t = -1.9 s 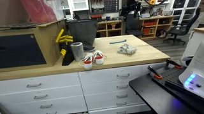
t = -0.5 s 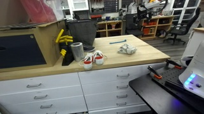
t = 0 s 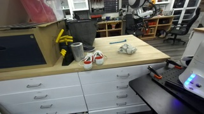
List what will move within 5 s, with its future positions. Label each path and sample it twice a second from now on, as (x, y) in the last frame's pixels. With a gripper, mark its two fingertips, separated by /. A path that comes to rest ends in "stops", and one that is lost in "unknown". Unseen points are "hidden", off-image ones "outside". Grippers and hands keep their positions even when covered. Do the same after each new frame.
gripper: (145, 34)/(136, 36) (144, 37)/(135, 39) (148, 37)/(139, 40) (149, 37)/(141, 40) (147, 38)/(139, 42) (145, 41)/(137, 44) (141, 41)/(135, 44) (136, 42)/(130, 44) (139, 44)/(133, 45) (137, 46)/(134, 46) (136, 45)/(130, 47)

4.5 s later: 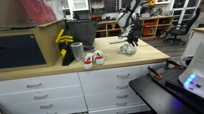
grey patterned plastic bag: (127, 49) (127, 49) (127, 50) (127, 49) (125, 45) (123, 42) (124, 39) (127, 35) (131, 32) (132, 28) (132, 25)
gripper: (137, 46)/(134, 46) (136, 45)/(130, 47) (135, 47)/(132, 48) (132, 46)/(132, 46) (129, 37)/(129, 37) (124, 30)/(124, 30) (125, 27)/(125, 27) (130, 23)/(130, 23) (135, 14)/(134, 14) (137, 8)/(136, 8) (138, 6)/(138, 6)

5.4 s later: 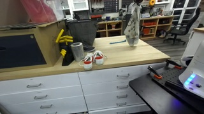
grey patterned plastic bag: (133, 27) (133, 23) (133, 19) (132, 18) (130, 18) (130, 17) (132, 24) (123, 43) stops
gripper: (138, 8)/(138, 8) (139, 3)/(139, 3) outside outside outside outside outside (132, 3)/(127, 2) (139, 3)/(130, 4) (142, 14)/(133, 16) (145, 27)/(137, 29)

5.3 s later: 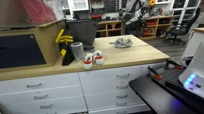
grey patterned plastic bag: (123, 43) (123, 43) (123, 43) (123, 43) (123, 43) (123, 43) (123, 43) (123, 42) (127, 34) (128, 28) (128, 30)
gripper: (145, 32)/(138, 34) (139, 35)/(133, 36) (133, 41)/(127, 41) (129, 36)/(123, 35) (134, 35)/(127, 35) (135, 40)/(129, 40) (132, 42)/(129, 42) (129, 38)/(129, 38) (130, 20)/(129, 20) (130, 9)/(129, 9) (129, 6)/(129, 6)

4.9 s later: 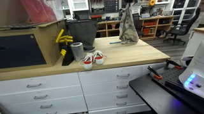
grey patterned plastic bag: (128, 27) (127, 37) (126, 46) stops
gripper: (129, 7)/(129, 7) (133, 4)/(130, 5) (140, 1)/(131, 3) (136, 8)/(125, 10) (137, 25)/(128, 27) (140, 34)/(131, 36) (143, 38)/(133, 41) (142, 39)/(133, 42) (143, 44)/(134, 46) (142, 45)/(133, 47) (140, 46)/(131, 47)

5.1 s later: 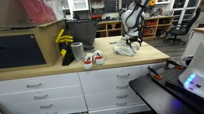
gripper: (140, 46)/(131, 47) (140, 47)/(131, 48) (137, 48)/(129, 49) (134, 49)/(126, 50) (131, 49)/(123, 49) (130, 50)/(122, 50) (129, 48)/(121, 47) (128, 46)/(121, 45) (128, 49)/(121, 48) stops

